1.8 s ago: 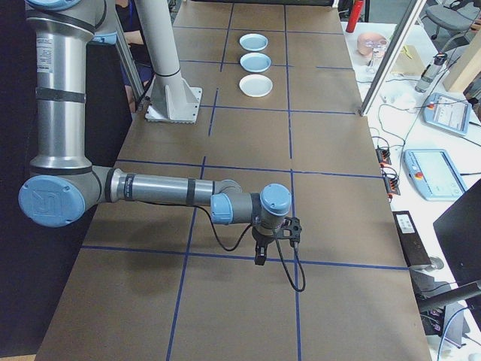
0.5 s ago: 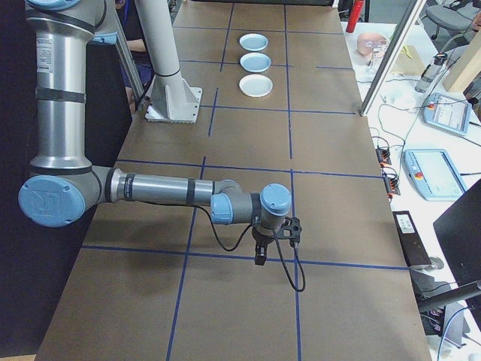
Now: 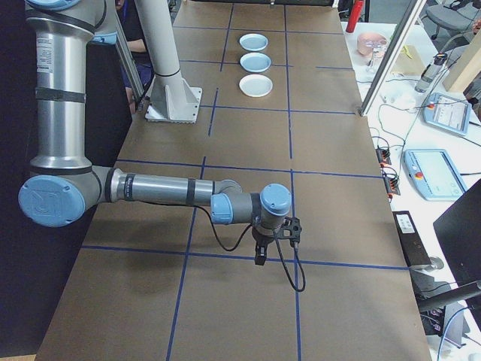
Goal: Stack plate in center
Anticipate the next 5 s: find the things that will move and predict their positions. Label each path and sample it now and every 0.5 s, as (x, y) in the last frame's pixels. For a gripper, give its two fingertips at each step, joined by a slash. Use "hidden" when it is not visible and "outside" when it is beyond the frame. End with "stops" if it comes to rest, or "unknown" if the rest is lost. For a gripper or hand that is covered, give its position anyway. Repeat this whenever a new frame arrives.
left gripper: outside (271, 22)/(271, 20) (265, 26)/(265, 24) (259, 31)/(259, 28) (254, 35)/(254, 32) (253, 36)/(253, 34) (253, 38)/(253, 35) (252, 37)/(252, 35) (250, 35)/(250, 33) (248, 33)/(248, 30) (250, 31)/(250, 28)

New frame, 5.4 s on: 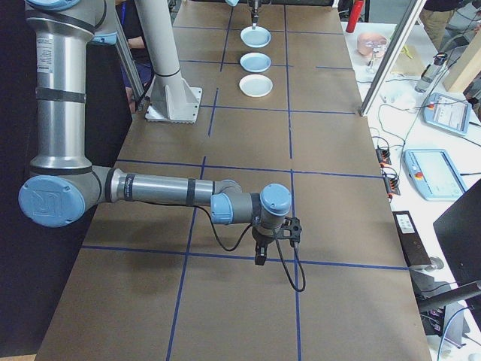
pale bluish-white plate: (256, 37) (256, 46) (256, 55) (256, 61) stops
left gripper: (254, 29)/(254, 27) (253, 36)/(253, 33) (251, 42)/(252, 39) (251, 46)/(251, 43) (251, 44)/(252, 41) (253, 49)/(253, 46) (255, 63)/(255, 59) (257, 77)/(257, 73) (255, 79)/(255, 76) (253, 78)/(253, 75) (253, 72)/(253, 69)

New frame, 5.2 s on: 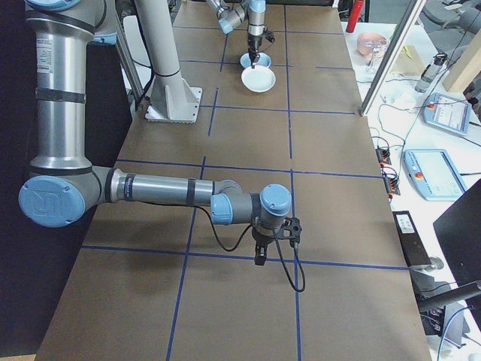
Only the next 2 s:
cream-white plate: (258, 78) (257, 63) stops
left gripper: (253, 68)/(253, 66) (253, 53)/(253, 51) (253, 46)/(253, 44) (253, 43)/(253, 40) (253, 41)/(253, 38)

